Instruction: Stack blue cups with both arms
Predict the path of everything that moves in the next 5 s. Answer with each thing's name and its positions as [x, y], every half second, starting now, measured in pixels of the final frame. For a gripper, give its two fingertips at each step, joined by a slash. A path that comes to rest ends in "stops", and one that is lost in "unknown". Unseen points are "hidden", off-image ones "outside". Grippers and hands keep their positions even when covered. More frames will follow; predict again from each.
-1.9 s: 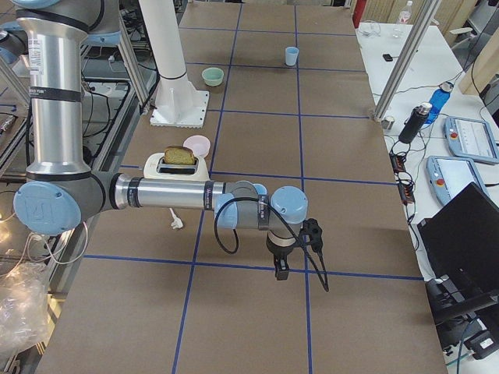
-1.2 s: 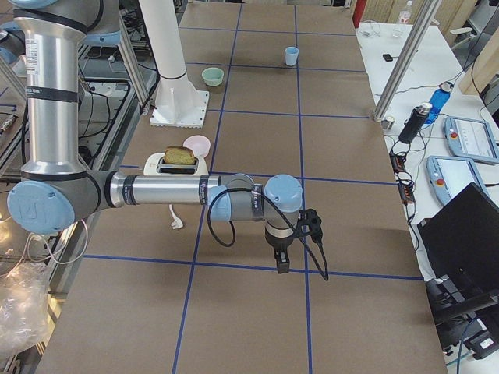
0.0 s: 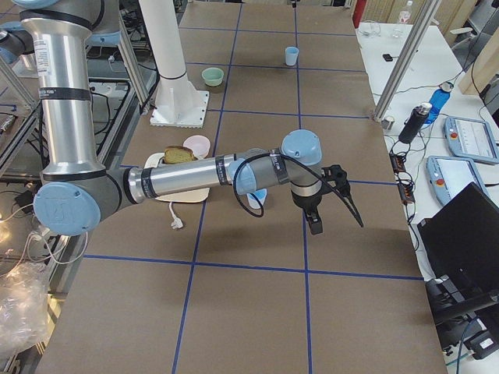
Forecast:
light blue cup: [292, 56] [292, 56] [292, 56] [292, 56] [292, 55] [289, 61] [280, 86] [271, 99] [266, 104] stops
left gripper: [294, 8]/[294, 5] [294, 26]/[294, 23] [294, 44]/[294, 40] [293, 50]/[293, 47] [293, 50]/[293, 48] [290, 56]/[290, 53] [280, 80]/[280, 78] [272, 93]/[272, 90] [268, 96]/[268, 93] [272, 88]/[272, 83] [290, 53]/[290, 49]
right gripper: [317, 234]/[316, 227] [315, 232]/[314, 225] [314, 231]/[313, 224] [313, 231]/[313, 224] [314, 231]/[313, 224] [314, 230]/[314, 223] [315, 230]/[314, 223] [315, 229]/[314, 222] [315, 228]/[314, 221] [313, 224]/[312, 218] [302, 209]/[301, 203]

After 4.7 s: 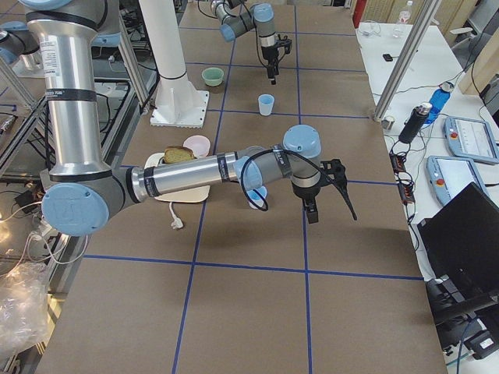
light blue cup: [257, 196] [257, 196] [257, 196] [257, 196] [257, 196] [257, 189] [272, 159] [291, 106] [281, 83] [272, 87] [265, 96]
left gripper: [274, 85]/[273, 80] [298, 38]/[298, 34] outside outside outside outside outside outside outside outside outside
right gripper: [313, 223]/[312, 217] [296, 203]/[296, 197] [283, 199]/[283, 193] [271, 204]/[271, 198] [259, 210]/[259, 203] [259, 197]/[259, 193] [274, 168]/[274, 165] [290, 111]/[290, 107] [280, 86]/[280, 83] [270, 88]/[271, 85] [262, 97]/[263, 94]

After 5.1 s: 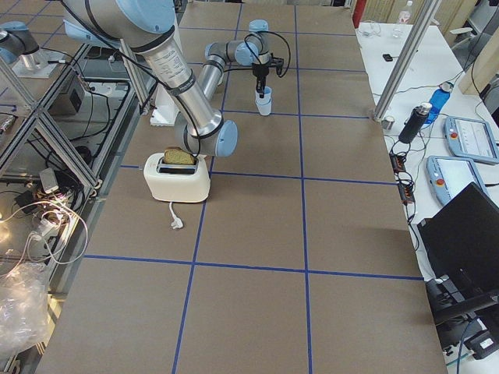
right gripper: [261, 98]/[262, 95] [260, 102]/[261, 97] [281, 103]/[282, 98] [314, 128]/[317, 124] [333, 188]/[341, 184] [302, 254]/[310, 252] [293, 265]/[300, 263] [283, 276]/[289, 273] [277, 283]/[281, 281] stops

